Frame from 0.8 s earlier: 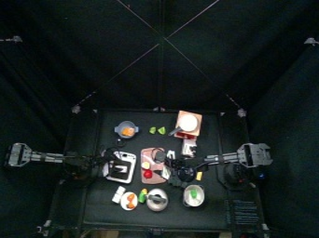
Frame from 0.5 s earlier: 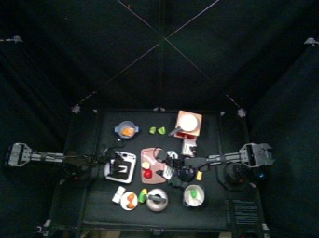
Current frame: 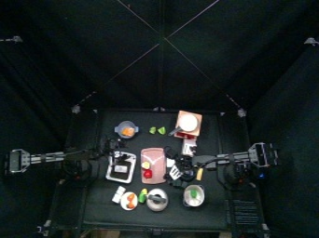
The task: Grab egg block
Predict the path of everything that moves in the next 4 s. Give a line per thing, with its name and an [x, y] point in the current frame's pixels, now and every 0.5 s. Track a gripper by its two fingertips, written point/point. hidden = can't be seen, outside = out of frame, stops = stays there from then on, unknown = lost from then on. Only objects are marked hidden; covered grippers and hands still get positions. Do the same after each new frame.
robot's left gripper: [130, 148]/[130, 159] [129, 142]/[130, 152] stops
robot's right gripper: [163, 177]/[169, 170] [174, 167]/[183, 161] [190, 166]/[201, 163] [194, 171]/[205, 170] [195, 173]/[205, 172] [195, 173]/[205, 172] [196, 172]/[206, 171] stops

